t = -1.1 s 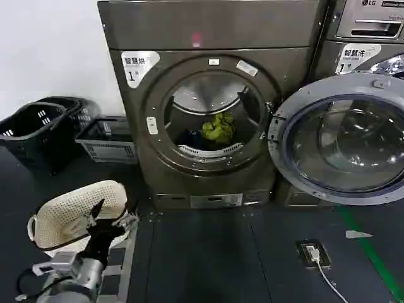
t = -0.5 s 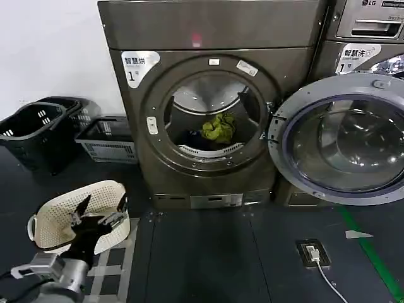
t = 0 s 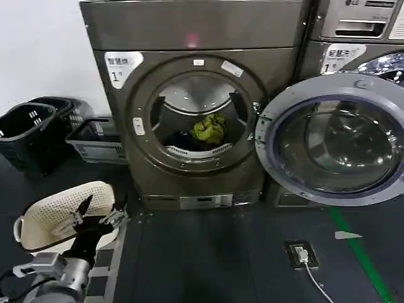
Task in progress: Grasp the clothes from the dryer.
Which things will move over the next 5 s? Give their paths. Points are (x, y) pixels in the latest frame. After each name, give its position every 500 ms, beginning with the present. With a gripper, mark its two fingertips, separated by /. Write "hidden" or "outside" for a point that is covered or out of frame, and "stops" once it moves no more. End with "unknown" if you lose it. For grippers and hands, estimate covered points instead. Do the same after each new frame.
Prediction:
dark blue garment: (181, 140) (176, 141) (166, 141) (156, 141) (150, 141) (148, 142) (147, 144) (145, 149) (144, 156) (141, 163) (141, 171)
robot gripper: (92, 195)/(127, 194) (96, 194)/(130, 194) (96, 195)/(130, 194) (97, 196)/(131, 194) (98, 195)/(132, 194) (99, 193)/(133, 193) (100, 192)/(134, 191) (102, 190)/(135, 191) (103, 189)/(137, 190) (103, 191)/(136, 191) (105, 187)/(139, 187)

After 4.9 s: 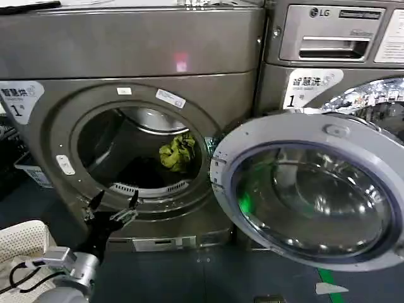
dark blue garment: (141, 170) (141, 173) (141, 175) (141, 175) (141, 175) (141, 175) (142, 175) (143, 175) (144, 176) (157, 165) (172, 150)
robot gripper: (104, 191)/(137, 190) (112, 174)/(145, 172) (122, 156)/(154, 154) (139, 139)/(167, 136) (147, 140)/(174, 140) (137, 158)/(161, 162) (130, 172)/(150, 180) (134, 173)/(148, 178) (137, 174)/(146, 177) (149, 162)/(156, 164) (161, 144)/(167, 146)

